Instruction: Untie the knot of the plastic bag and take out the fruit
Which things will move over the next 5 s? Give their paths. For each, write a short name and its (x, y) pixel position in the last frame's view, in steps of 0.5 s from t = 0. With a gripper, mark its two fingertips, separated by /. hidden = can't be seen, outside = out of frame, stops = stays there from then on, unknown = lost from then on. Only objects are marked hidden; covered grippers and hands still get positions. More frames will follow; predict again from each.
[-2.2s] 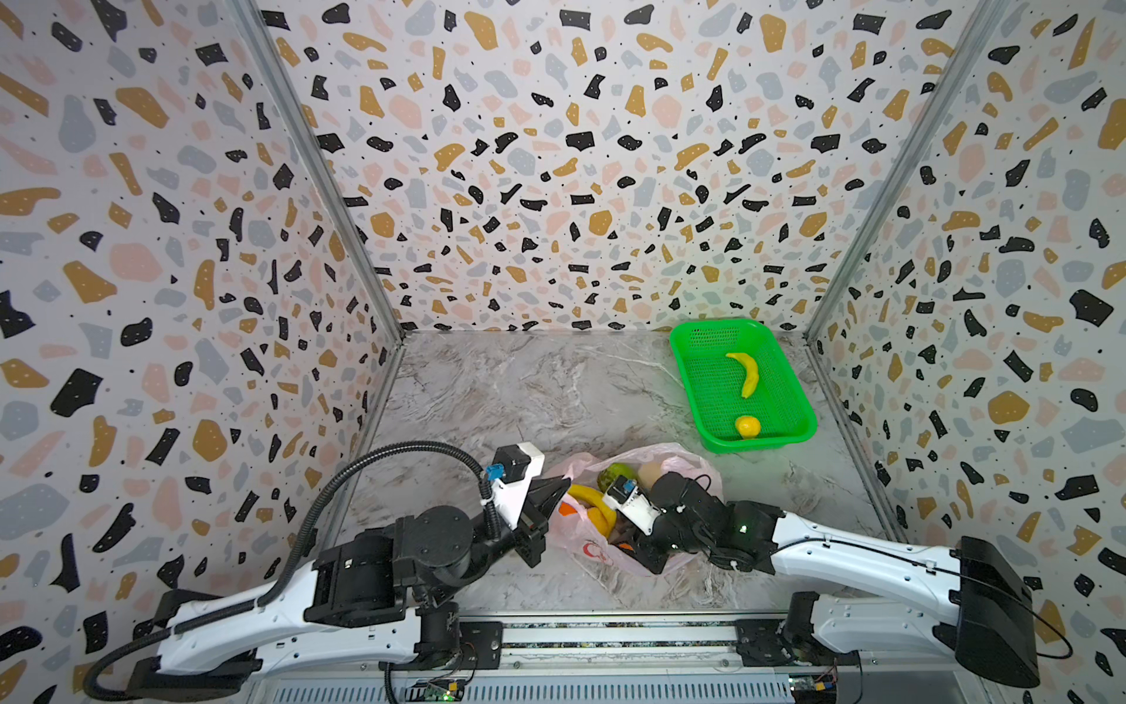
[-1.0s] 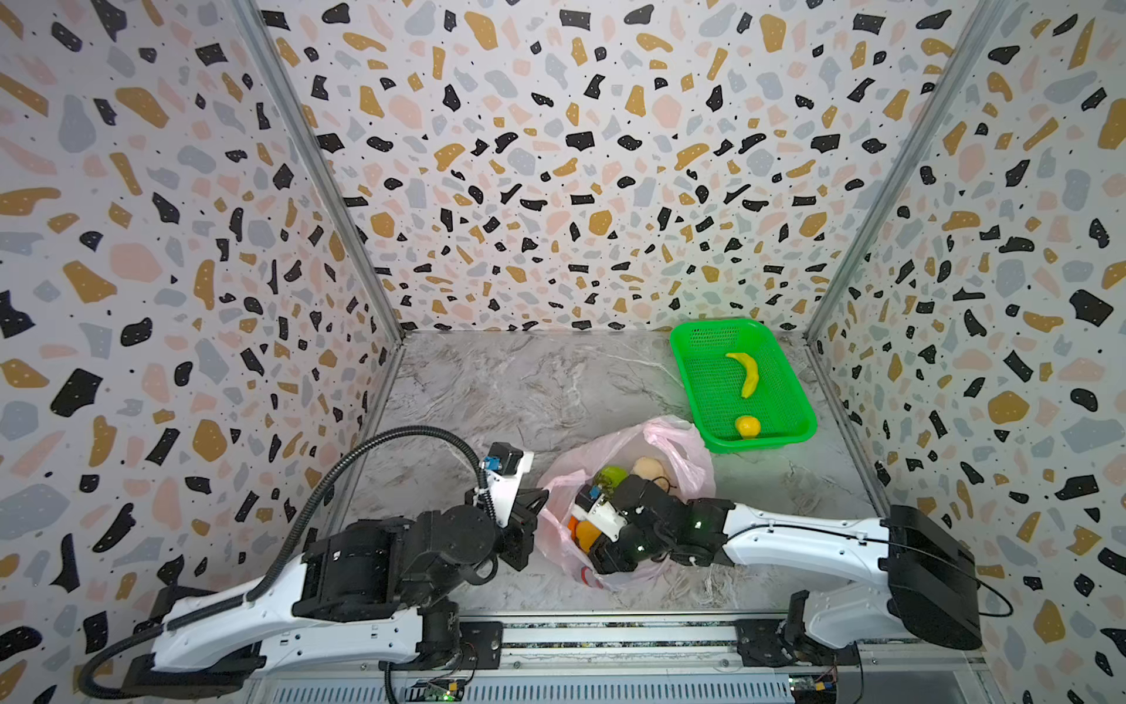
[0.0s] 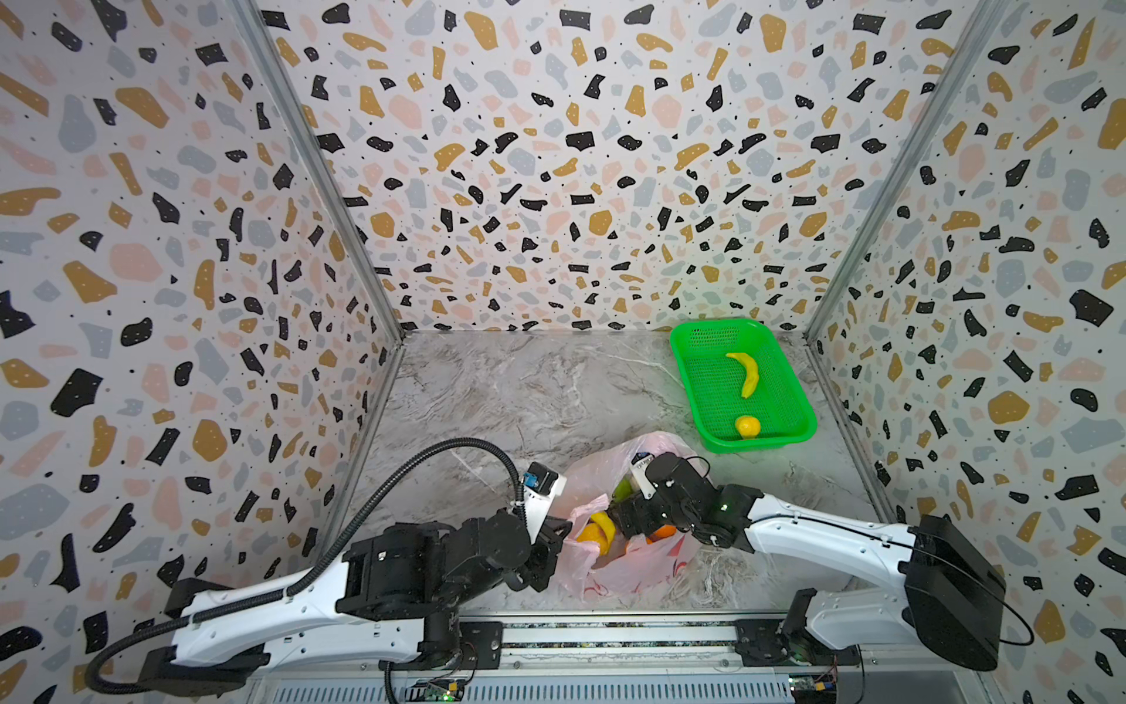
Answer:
pink plastic bag: (625, 514) (623, 510) (621, 505) (619, 494) (617, 482) (617, 476) (621, 485) stops
yellow-red peach: (591, 535) (594, 535) (595, 532) (593, 519) (591, 506) (592, 499) (596, 499) (591, 480) hidden (598, 491) (613, 492)
bumpy green fruit: (626, 489) (616, 482) (603, 473) (604, 464) (605, 455) (605, 447) hidden hidden hidden (600, 463) (603, 456)
oval orange mango: hidden hidden (574, 517) hidden hidden hidden hidden (582, 499) stops
yellow banana: (602, 528) (600, 522) (595, 512) (597, 501) (598, 491) (603, 485) (611, 493) hidden hidden (603, 486) (605, 487)
robot's left gripper: (570, 527)/(571, 527) (570, 523)/(571, 523) (558, 507)/(558, 508) (565, 498)/(565, 498) (560, 499)/(561, 500) (565, 506)/(566, 507) (563, 514)/(564, 515) (551, 509)/(552, 510) stops
robot's right gripper: (609, 511)/(643, 492) (589, 504)/(625, 485) (595, 488)/(612, 480) (602, 451)/(618, 445) (587, 472)/(615, 456) (616, 536)/(646, 519) (596, 504)/(629, 485) (574, 504)/(602, 486) (571, 522)/(598, 503) (582, 511)/(602, 497) (598, 494)/(620, 481)

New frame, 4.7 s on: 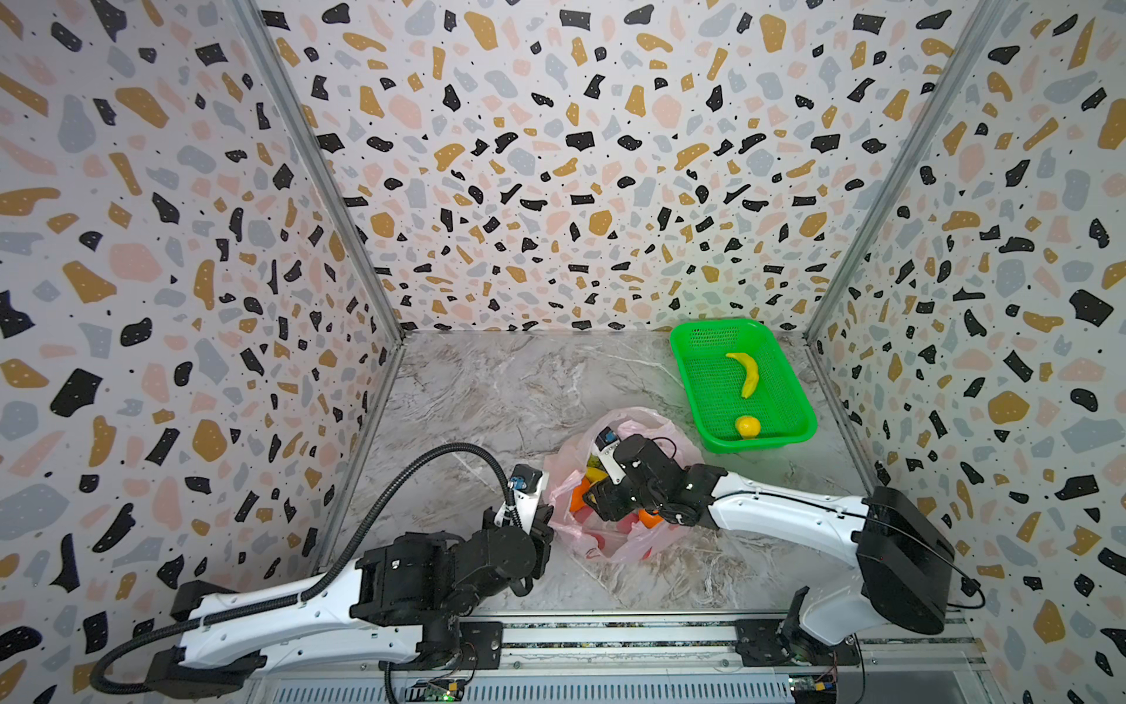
yellow-red peach: (598, 491) (627, 479) (677, 416) (725, 382) (723, 404) (721, 394) hidden (721, 394) stops
robot's right gripper: (584, 498)/(605, 484) (611, 481)/(632, 469) (664, 406)/(686, 400) (714, 380)/(737, 383) (707, 391)/(738, 394) (702, 369)/(735, 369) (645, 457)/(672, 442) (588, 490)/(615, 474) (577, 471)/(612, 457) (573, 461)/(611, 450) (570, 449)/(600, 441)

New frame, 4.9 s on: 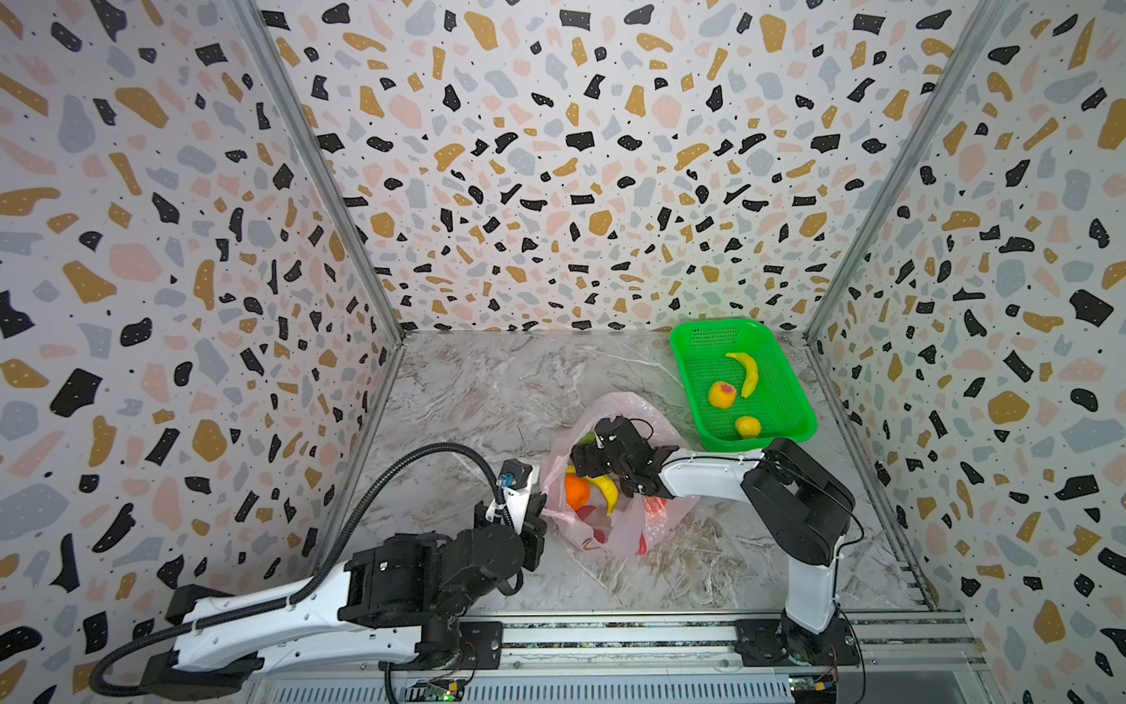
bumpy green fruit: (589, 449) (591, 451) (593, 455) (605, 458) (650, 421) (716, 389) (743, 396) (752, 406) (751, 408) hidden (751, 408)
robot's right gripper: (571, 452)/(603, 443) (571, 450)/(599, 442) (576, 460)/(605, 448) (596, 464)/(625, 451) (638, 426)/(665, 418) (711, 380)/(741, 383) (743, 390)/(772, 399) (744, 390)/(780, 402) (723, 387)/(758, 393) (625, 456)/(650, 440) (583, 515)/(610, 492)

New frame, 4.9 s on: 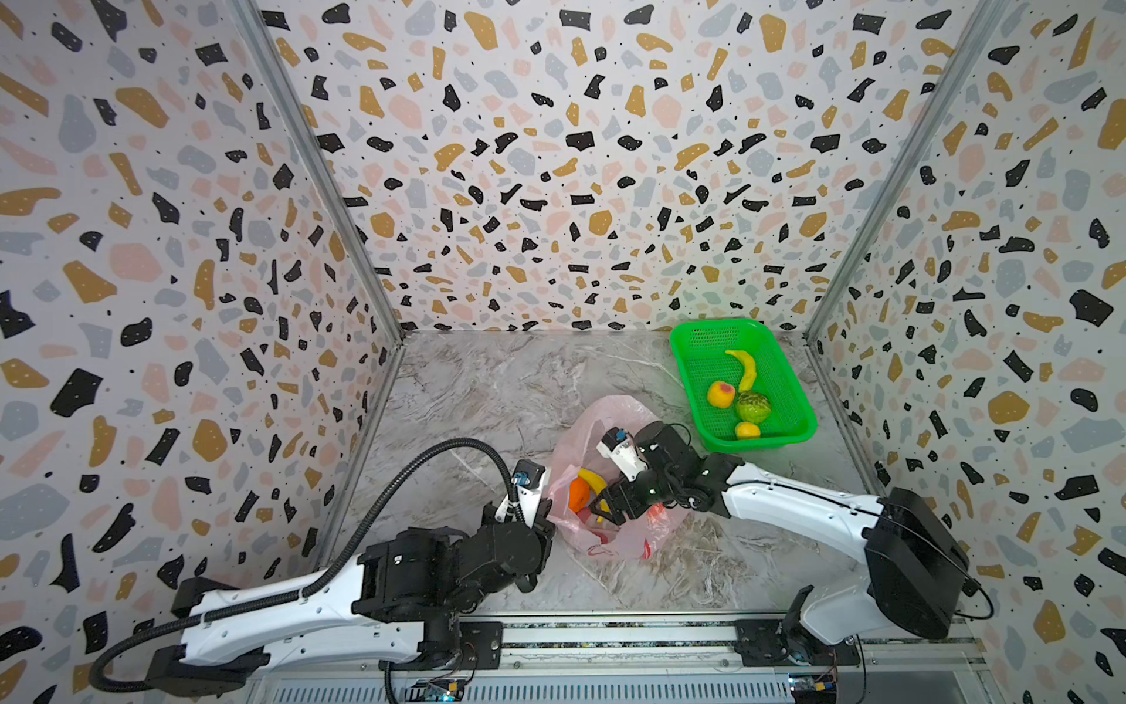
oval orange mango: (581, 495) (577, 492) (574, 490) (574, 489) (575, 489) (589, 480) (630, 443) (711, 398) (716, 405) (727, 421) (737, 429)
robot's left gripper: (551, 504)/(552, 505) (535, 519)/(536, 519) (507, 517)/(508, 518) (522, 508)/(523, 509) (534, 510)/(535, 510) (534, 511)/(535, 511) (538, 508)/(539, 508) (530, 491)/(531, 491) (521, 490)/(522, 490) (529, 497)/(530, 497) (535, 498)/(536, 498)
robot's right gripper: (589, 510)/(615, 490) (563, 528)/(592, 501) (573, 494)/(605, 472) (556, 492)/(586, 470) (556, 494)/(576, 478) (573, 478)/(594, 463) (621, 438)/(642, 426) (704, 389)/(729, 391) (711, 380)/(738, 384) (708, 374)/(742, 379) (659, 388)/(689, 383)

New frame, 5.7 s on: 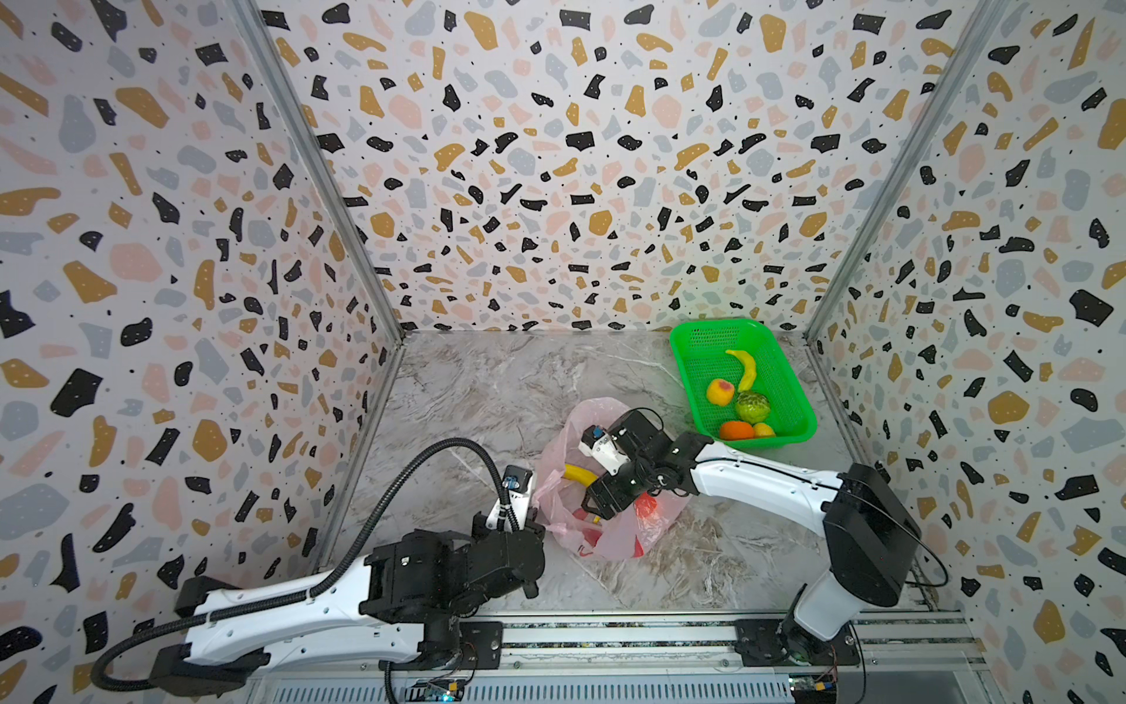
yellow banana: (589, 489) (587, 490) (587, 491) (601, 489) (614, 488) (616, 499) (630, 468) (696, 400) (717, 372) (700, 375) (693, 377)
robot's left gripper: (535, 512)/(536, 513) (534, 513)/(535, 513) (533, 513)/(534, 513) (532, 510)/(533, 510) (530, 501)/(531, 502) (534, 480)/(535, 481) (535, 491)/(536, 491) stops
robot's right gripper: (584, 506)/(609, 484) (572, 497)/(596, 476) (578, 492)/(589, 482) (590, 479)/(600, 470) (612, 488)/(623, 479) (624, 509)/(635, 499) (633, 472)/(646, 463) (704, 395)/(719, 393) (719, 368)/(733, 370) (726, 360)/(750, 362) (673, 384)/(700, 380)

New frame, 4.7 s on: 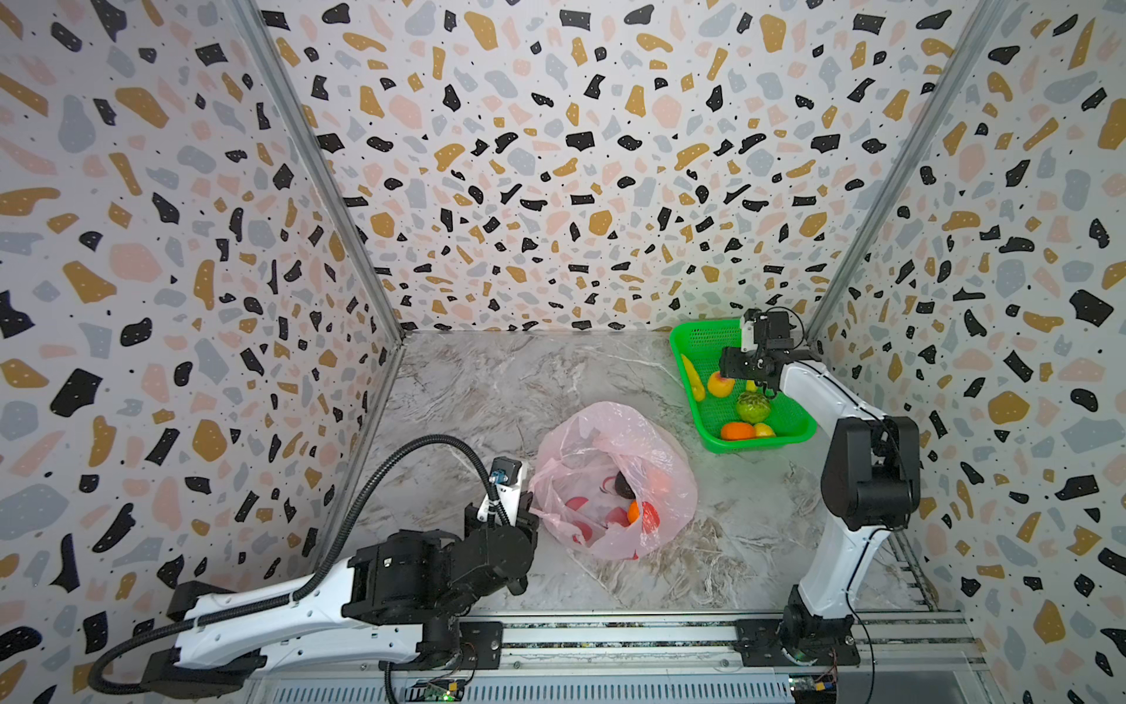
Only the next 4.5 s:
pink plastic bag: (614, 480) (614, 480) (614, 480) (618, 478) (629, 488) (637, 491) stops
robot's left gripper: (532, 496)/(533, 497) (532, 497)/(533, 497) (533, 497)/(534, 497) (530, 496)/(531, 496) (548, 505)/(549, 506) (557, 516)/(558, 517) stops
robot's right gripper: (718, 362)/(745, 364) (633, 440)/(656, 429) (575, 501)/(600, 488) (597, 477)/(638, 464) (631, 514)/(674, 504) (610, 488)/(651, 479) (623, 494)/(665, 487) (626, 489)/(661, 483) (627, 491)/(651, 485) (617, 501)/(639, 492)

